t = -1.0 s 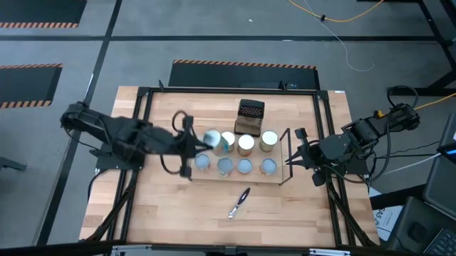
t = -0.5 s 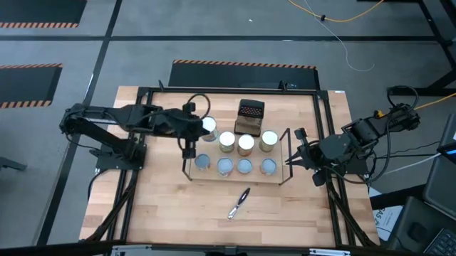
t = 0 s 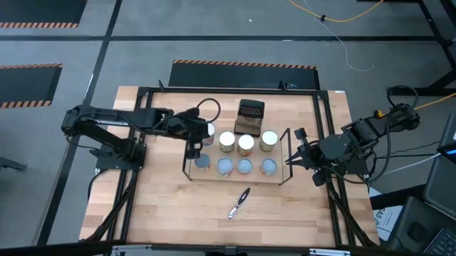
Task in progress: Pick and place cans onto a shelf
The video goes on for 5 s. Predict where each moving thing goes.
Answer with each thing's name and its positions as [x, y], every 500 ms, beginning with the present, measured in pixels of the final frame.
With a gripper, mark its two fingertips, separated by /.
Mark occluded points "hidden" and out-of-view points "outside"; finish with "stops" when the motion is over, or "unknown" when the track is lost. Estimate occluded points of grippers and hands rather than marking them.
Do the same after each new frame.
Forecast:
robot's left gripper: [210, 136]/[210, 136] [212, 139]/[212, 139] [210, 142]/[210, 142] [210, 141]/[210, 143] [210, 140]/[210, 143] [226, 133]/[226, 136] [226, 125]/[227, 129] [193, 131]/[193, 136] [179, 141]/[178, 145] [176, 142]/[176, 146] [179, 136]/[179, 140]
robot's right gripper: [286, 164]/[285, 163] [286, 164]/[285, 162] [286, 164]/[285, 162] [286, 164]/[285, 163] [286, 164]/[285, 163] [282, 165]/[281, 163] [278, 159]/[277, 157] [294, 146]/[293, 144] [296, 150]/[295, 148] stops

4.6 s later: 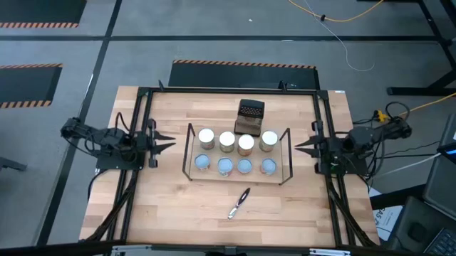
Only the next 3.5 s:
robot's right gripper: [295, 149]/[295, 147] [292, 151]/[292, 149] [289, 154]/[289, 152] [285, 151]/[284, 149] [284, 146]/[284, 144] stops

